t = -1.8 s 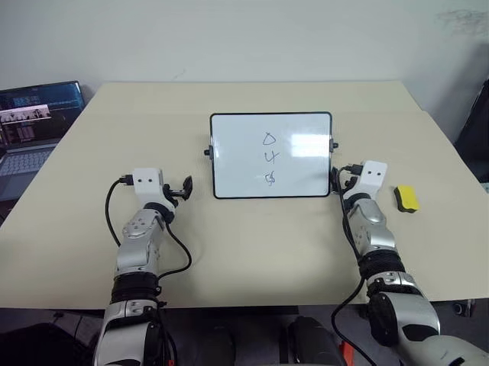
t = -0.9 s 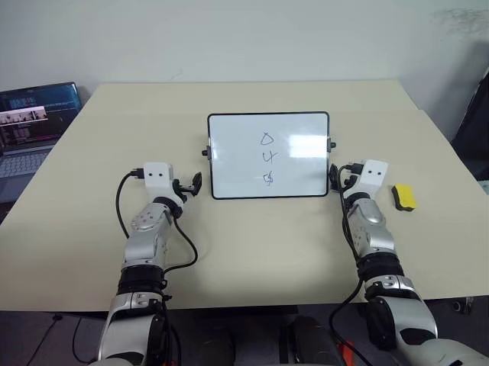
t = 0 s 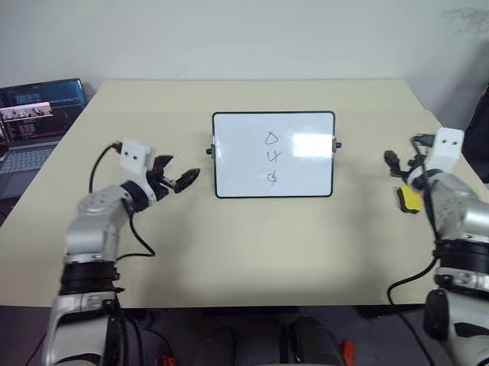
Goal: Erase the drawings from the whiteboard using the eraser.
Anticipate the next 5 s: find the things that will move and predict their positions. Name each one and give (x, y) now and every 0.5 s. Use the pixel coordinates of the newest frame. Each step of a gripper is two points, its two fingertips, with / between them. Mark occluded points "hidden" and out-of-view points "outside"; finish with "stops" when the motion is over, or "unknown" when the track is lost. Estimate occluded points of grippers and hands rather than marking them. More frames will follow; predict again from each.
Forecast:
yellow and black eraser: (410, 199) (412, 200) (416, 202) (416, 202) (417, 202) (417, 201) (415, 199) (406, 196) (371, 230) (349, 254) (348, 256)
left gripper: (200, 169)/(173, 156) (286, 188)/(271, 160) (336, 208)/(322, 179) (337, 214)/(324, 184) (336, 215)/(322, 186) (334, 213)/(320, 184) (327, 210)/(313, 181) (311, 200)/(296, 174) (277, 180)/(259, 158) (264, 185)/(248, 162) (274, 211)/(262, 184)
right gripper: (386, 151)/(415, 140) (402, 162)/(436, 137) (402, 181)/(432, 169) (402, 191)/(429, 181) (408, 196)/(423, 188) (411, 197)/(420, 191) (408, 193)/(417, 188) (400, 190)/(409, 185) (389, 175)/(398, 172) (383, 171)/(399, 166) (366, 195)/(389, 183)

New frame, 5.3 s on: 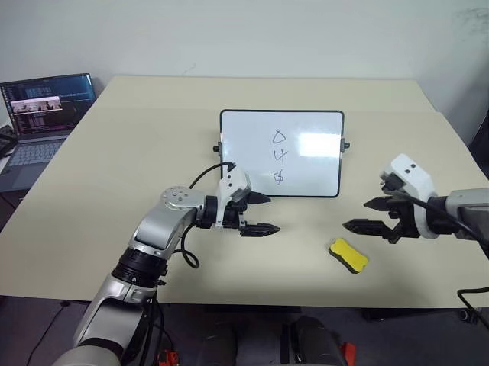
yellow and black eraser: (348, 256) (348, 256) (348, 256) (348, 256) (347, 255) (347, 254) (347, 251) (347, 251) (348, 251) (323, 182) (294, 122)
left gripper: (280, 229)/(271, 200) (284, 237)/(278, 206) (286, 246)/(285, 212) (288, 255)/(292, 218) (288, 254)/(291, 217) (287, 253)/(291, 216) (288, 251)/(290, 215) (288, 250)/(290, 214) (289, 249)/(290, 213) (266, 206)/(256, 176) (241, 166)/(221, 141)
right gripper: (342, 224)/(363, 204) (340, 237)/(359, 217) (339, 248)/(356, 229) (338, 259)/(354, 240) (341, 258)/(353, 243) (339, 259)/(353, 243) (334, 264)/(353, 239) (337, 259)/(353, 240) (340, 255)/(352, 241) (316, 187)/(327, 173) (288, 128)/(299, 114)

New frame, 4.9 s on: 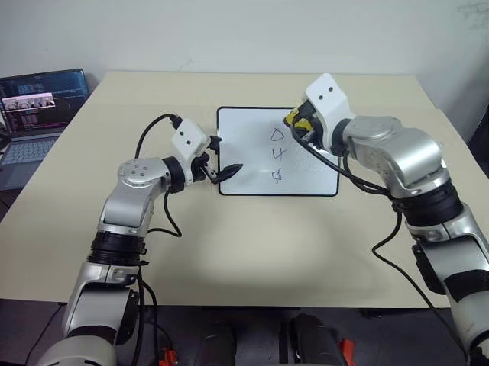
yellow and black eraser: (300, 124) (271, 111) (261, 107) hidden hidden hidden hidden hidden hidden hidden hidden
left gripper: (243, 164)/(222, 140) (235, 175)/(213, 148) (236, 178)/(215, 151) (237, 180)/(216, 153) (238, 182)/(217, 156) stops
right gripper: (294, 130)/(304, 117) (264, 117)/(277, 104) (254, 113)/(267, 100) (259, 118)/(269, 106) (267, 124)/(275, 111) (275, 130)/(280, 116) (268, 143)/(272, 128) (268, 147)/(271, 132) (268, 140)/(273, 125) (255, 153)/(258, 138) (262, 136)/(267, 122)

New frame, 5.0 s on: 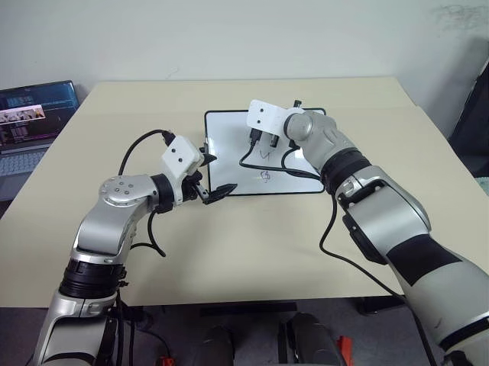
yellow and black eraser: hidden (288, 124) (316, 135) (312, 136) (288, 134) (275, 133) hidden hidden hidden hidden hidden
left gripper: (238, 185)/(217, 158) (219, 191)/(199, 162) (217, 188)/(197, 160) (222, 192)/(202, 164) (228, 199)/(209, 172) (230, 202)/(213, 174) (232, 201)/(213, 173) (232, 199)/(215, 171) stops
right gripper: (262, 136)/(267, 122) (284, 132)/(291, 115) (311, 143)/(320, 126) (307, 144)/(316, 128) (284, 141)/(291, 126) (274, 140)/(280, 125) (277, 139)/(284, 124) (277, 141)/(282, 127) (260, 173)/(261, 158) (283, 149)/(286, 133) (277, 172)/(276, 157)

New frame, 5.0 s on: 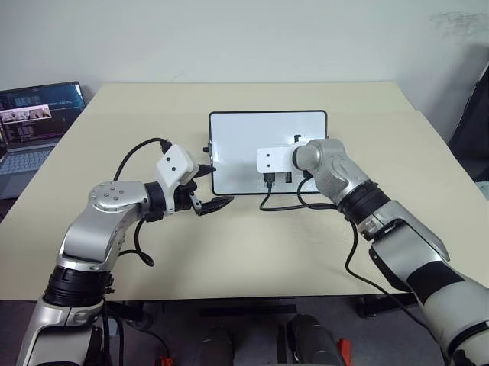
yellow and black eraser: hidden hidden (314, 136) (319, 140) (309, 140) (290, 152) hidden hidden hidden hidden hidden
left gripper: (235, 197)/(216, 169) (227, 194)/(209, 165) (212, 188)/(194, 158) (212, 188)/(196, 158) (213, 192)/(196, 162) (216, 204)/(200, 175) (217, 205)/(201, 177) (219, 205)/(203, 177) stops
right gripper: (277, 172)/(276, 157) (289, 160)/(292, 144) (311, 143)/(317, 127) (316, 147)/(322, 131) (307, 148)/(313, 132) (287, 159)/(293, 143) (274, 178)/(274, 163) (270, 181)/(270, 166) (277, 172)/(277, 156) (274, 183)/(273, 168) (279, 170)/(278, 155)

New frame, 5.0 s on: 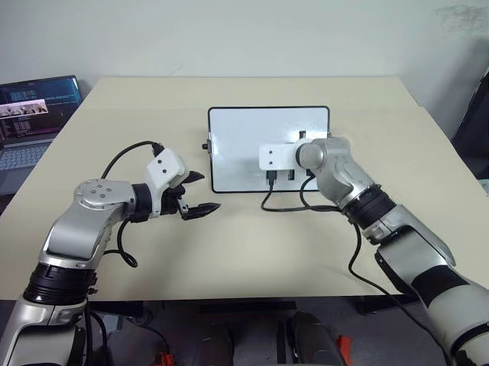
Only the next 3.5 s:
yellow and black eraser: hidden hidden (317, 139) (417, 166) (425, 198) (420, 199) (416, 197) (414, 196)
left gripper: (222, 204)/(206, 177) (223, 203)/(207, 175) (264, 205)/(250, 175) (332, 225)/(323, 190) (333, 225)/(325, 190) (312, 200)/(299, 168) (227, 124)/(195, 106) (174, 158)/(139, 154)
right gripper: (279, 170)/(278, 155) (272, 191)/(270, 175) (312, 147)/(321, 129) (410, 169)/(423, 157) (416, 197)/(432, 187) (397, 185)/(427, 168) (366, 150)/(394, 132) (344, 157)/(375, 154)

